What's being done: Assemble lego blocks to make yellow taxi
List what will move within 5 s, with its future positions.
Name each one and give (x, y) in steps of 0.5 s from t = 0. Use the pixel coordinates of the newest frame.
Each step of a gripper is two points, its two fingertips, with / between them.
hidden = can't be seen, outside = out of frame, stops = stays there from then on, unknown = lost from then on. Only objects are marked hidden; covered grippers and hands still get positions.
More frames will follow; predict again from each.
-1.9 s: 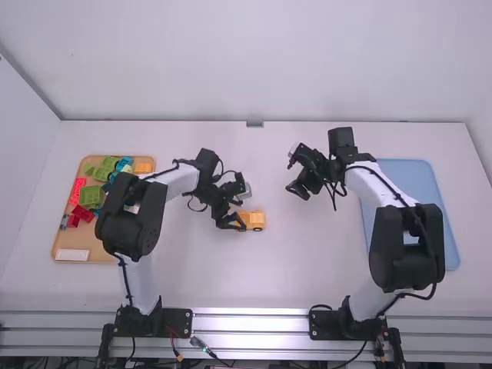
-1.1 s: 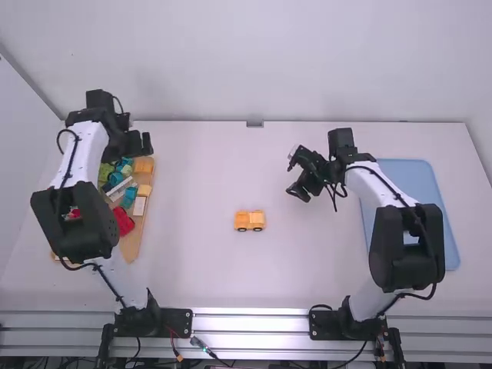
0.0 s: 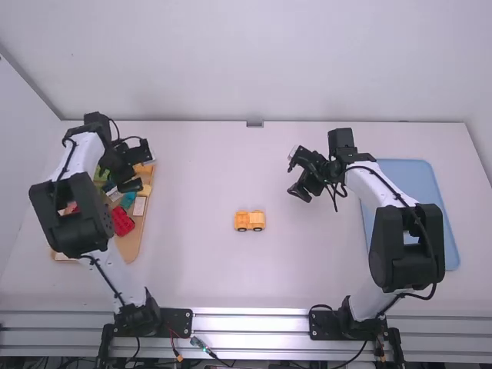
small yellow lego block: (144, 190) (144, 189) (144, 189) (144, 186) (148, 177) (151, 168) (172, 183) (194, 198) (216, 213) stops
robot's left gripper: (131, 164)/(141, 188) (138, 167)/(138, 194) (146, 173)/(145, 198) (147, 182)/(147, 194) (144, 183)/(145, 189) (151, 169)/(151, 174) (205, 180)/(206, 185) (219, 205)/(218, 211) (215, 209)/(215, 215) (217, 213)/(216, 219) (217, 205)/(216, 233)
robot's right gripper: (289, 191)/(302, 167) (282, 193)/(294, 168) (278, 194)/(290, 169) (279, 194)/(291, 169) (279, 194)/(291, 169) (279, 194)/(291, 169) (279, 194)/(291, 169) (278, 194)/(290, 169) (277, 190)/(289, 165) stops

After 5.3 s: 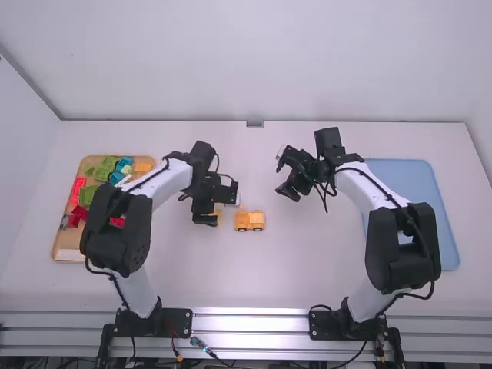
small yellow lego block: (216, 216) (216, 216) (216, 216) (216, 216) (216, 216) (216, 216) (218, 214) (222, 207) (233, 210) (241, 215) (241, 216)
robot's left gripper: (219, 198)/(215, 225) (215, 181)/(213, 211) (217, 192)/(219, 220) (215, 197)/(216, 224) (216, 205)/(216, 221) (216, 207)/(216, 220) (219, 210)/(218, 219) (218, 205)/(218, 208) (236, 204)/(237, 209) (238, 211)/(239, 216) (240, 215)/(240, 220)
robot's right gripper: (277, 190)/(289, 165) (274, 194)/(282, 168) (267, 216)/(272, 187) (259, 228)/(263, 198) (258, 232)/(262, 203) (258, 230)/(261, 201) (258, 230)/(262, 201) (257, 229)/(261, 201) (254, 232)/(258, 204) (251, 230)/(253, 204) (252, 226)/(253, 210)

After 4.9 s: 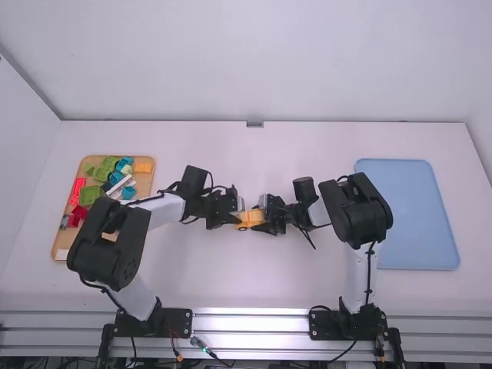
small yellow lego block: (241, 216) (240, 215) (238, 214) (237, 213) (236, 211) (240, 210) (241, 210) stops
robot's left gripper: (240, 213)/(240, 218) (241, 213)/(241, 218) (240, 211)/(240, 216) (240, 201)/(240, 225) (238, 190)/(239, 218) (240, 193)/(241, 217) (246, 206)/(246, 212) (245, 209)/(245, 209) (248, 209)/(248, 209) (251, 205)/(251, 205) (245, 202)/(245, 202)

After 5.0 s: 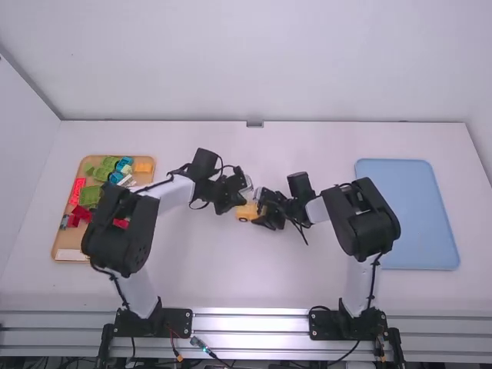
robot's left gripper: (245, 202)/(245, 202) (221, 165)/(239, 188) (190, 155)/(215, 171) (123, 137)/(151, 138) (124, 149)/(152, 152) (131, 148)/(138, 168) (142, 150)/(142, 173) (146, 158)/(147, 162) (145, 161)/(146, 168) (144, 159)/(145, 162) (145, 151)/(146, 155)
robot's right gripper: (253, 220)/(257, 205) (256, 229)/(259, 204) (282, 226)/(291, 200) (286, 217)/(297, 189) (288, 217)/(299, 190) stops

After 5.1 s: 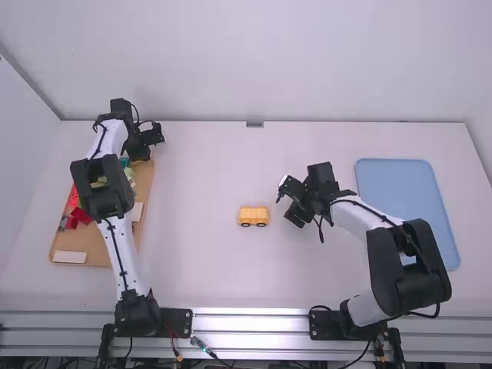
orange-yellow lego brick: (138, 167) (138, 167) (138, 167) (138, 168) (138, 168) (138, 168) (138, 168) (138, 163) (165, 159) (190, 160) (191, 173)
robot's left gripper: (145, 152)/(146, 156) (141, 151)/(144, 156) (145, 162)/(146, 166) (147, 162)/(149, 177) (145, 164)/(146, 176) (143, 165)/(144, 175) (142, 169)/(142, 171) (138, 156)/(139, 159) (170, 154)/(172, 156) (189, 154)/(191, 157) (192, 167)/(193, 170)

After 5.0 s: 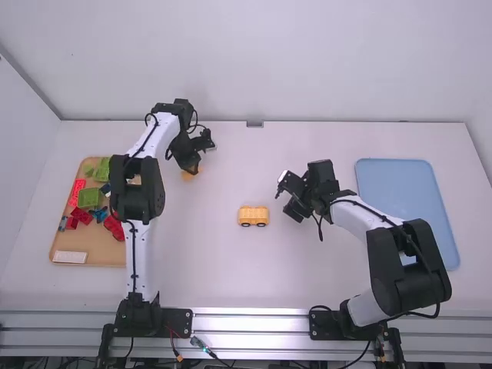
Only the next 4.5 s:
orange-yellow lego brick: (191, 173) (204, 215) (210, 215) (217, 215) (219, 214) (218, 214) (218, 214) (218, 215) (220, 212) (218, 203)
robot's left gripper: (192, 167)/(193, 170) (206, 211)/(206, 215) (218, 213)/(217, 217) (220, 213)/(220, 217) (219, 200)/(217, 228) (206, 185)/(205, 213) (222, 192)/(218, 220) (219, 210)/(217, 219) (219, 208)/(218, 213) (216, 200)/(217, 206)
robot's right gripper: (285, 207)/(300, 182) (285, 207)/(300, 182) (285, 207)/(299, 182) (284, 207)/(298, 182) (282, 208)/(296, 182) (267, 216)/(273, 187) (262, 223)/(266, 194) stops

